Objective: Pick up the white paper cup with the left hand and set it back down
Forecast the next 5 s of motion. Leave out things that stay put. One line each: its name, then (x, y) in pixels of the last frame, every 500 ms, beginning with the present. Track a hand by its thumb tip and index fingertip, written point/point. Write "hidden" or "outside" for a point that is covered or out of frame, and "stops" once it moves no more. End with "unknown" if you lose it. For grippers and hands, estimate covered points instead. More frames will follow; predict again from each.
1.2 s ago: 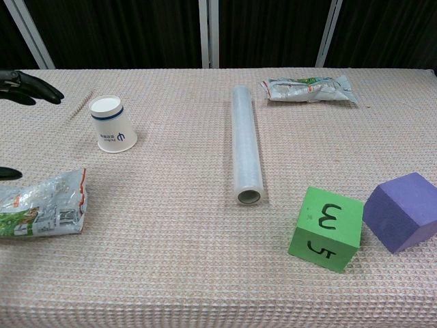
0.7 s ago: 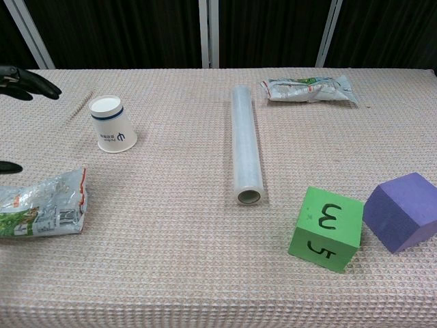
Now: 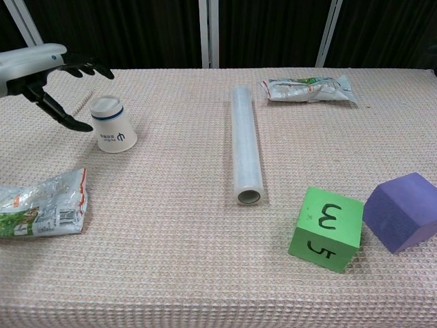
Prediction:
white paper cup: (113, 124) (112, 124) (112, 120) (127, 113) (118, 115) (110, 117) (113, 118) (111, 115) (113, 107) (119, 105) (116, 112)
left robot hand: (92, 129)/(113, 78) (109, 135)/(128, 93) (114, 130)/(124, 104) (130, 119)/(130, 93) (112, 125)/(115, 93) (101, 131)/(114, 95) (114, 132)/(132, 97) (127, 131)/(137, 104) (128, 115)/(129, 94) (126, 113)/(121, 84) (109, 116)/(107, 80)

